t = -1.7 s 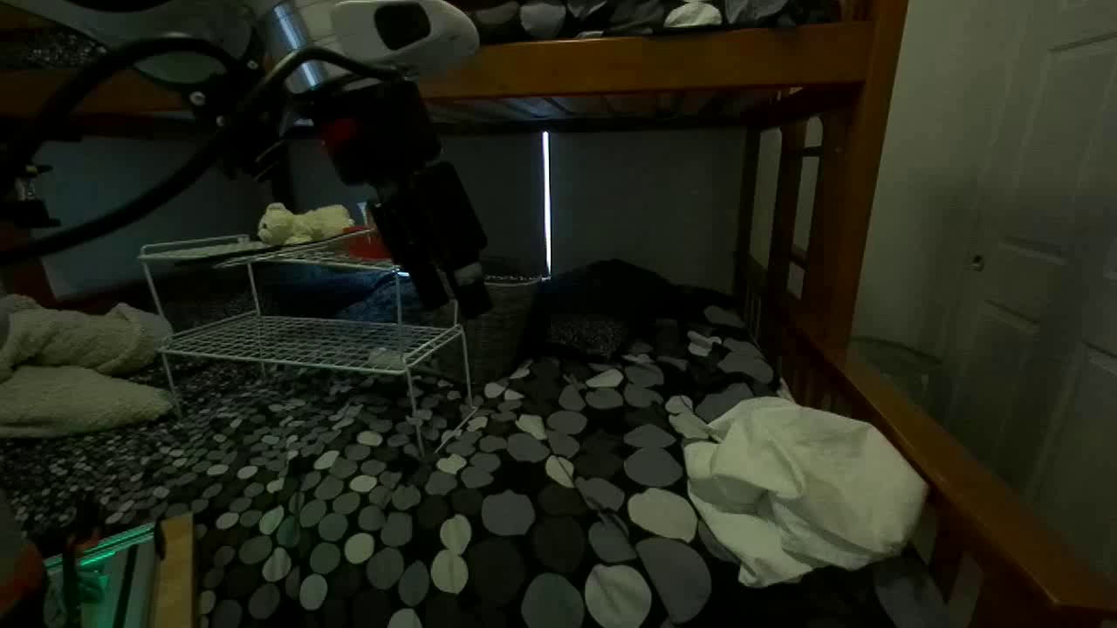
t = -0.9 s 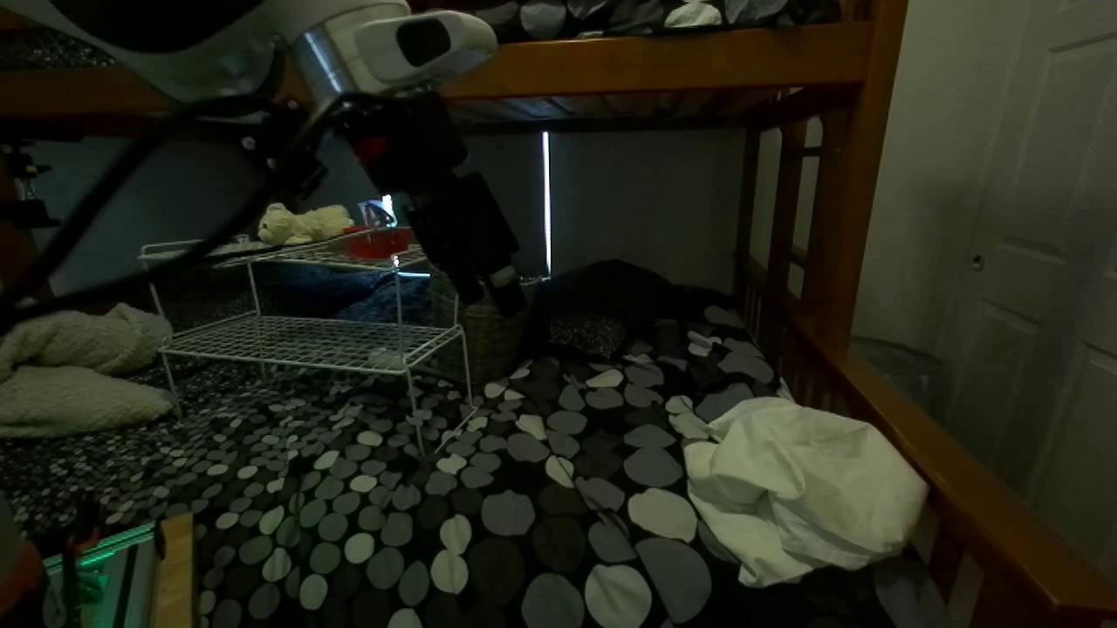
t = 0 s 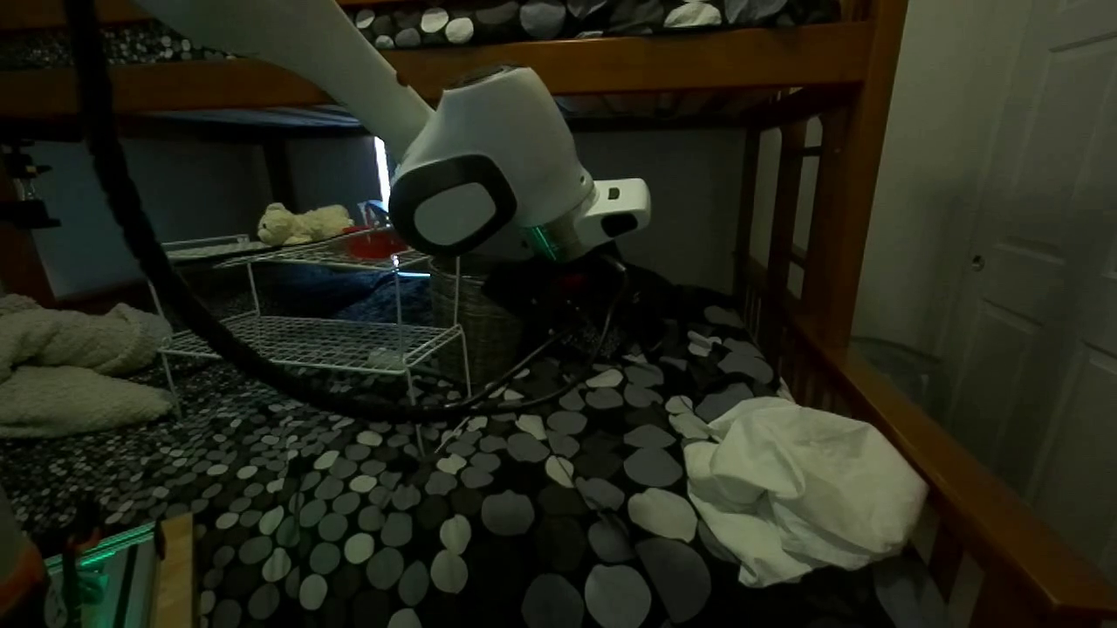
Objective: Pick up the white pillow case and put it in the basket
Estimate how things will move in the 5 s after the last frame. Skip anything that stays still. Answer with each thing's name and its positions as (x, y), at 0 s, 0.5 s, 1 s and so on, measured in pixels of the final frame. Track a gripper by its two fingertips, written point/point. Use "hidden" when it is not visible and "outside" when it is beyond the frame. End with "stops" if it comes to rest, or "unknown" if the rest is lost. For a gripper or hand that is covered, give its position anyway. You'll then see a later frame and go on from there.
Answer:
white pillow case: (801, 487) (801, 487) (801, 487) (801, 487) (801, 486) (800, 487) (802, 489) (807, 493) (814, 496) (806, 490) (766, 442)
gripper: (653, 356)/(608, 333) (672, 384)/(626, 360) (750, 449)/(694, 428) (799, 457)/(741, 439) (793, 443)/(737, 426) (758, 401)/(708, 393) (791, 424)/(740, 423) (779, 479)/(734, 463) (802, 514)/(774, 496) (788, 499)/(785, 496) (742, 404)/(739, 402)

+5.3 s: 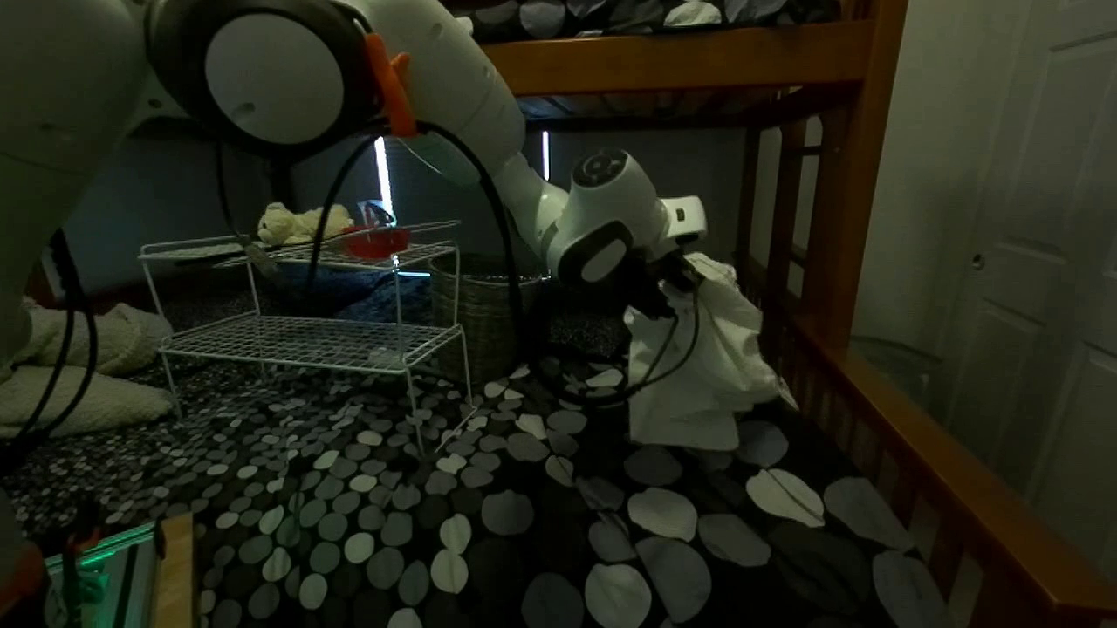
white pillow case: (700, 356) (633, 268) (574, 226) (537, 207) (507, 213) (493, 233) (491, 263) (492, 296) (492, 307) stops
gripper: (687, 294)/(684, 293) (633, 215)/(630, 214) (575, 175)/(573, 174) (533, 140)/(530, 138) (513, 145)/(511, 143) (489, 170)/(487, 168) (491, 188)/(477, 176) (520, 194)/(487, 172) (536, 190)/(500, 170) (548, 176)/(510, 158) (543, 165)/(504, 149)

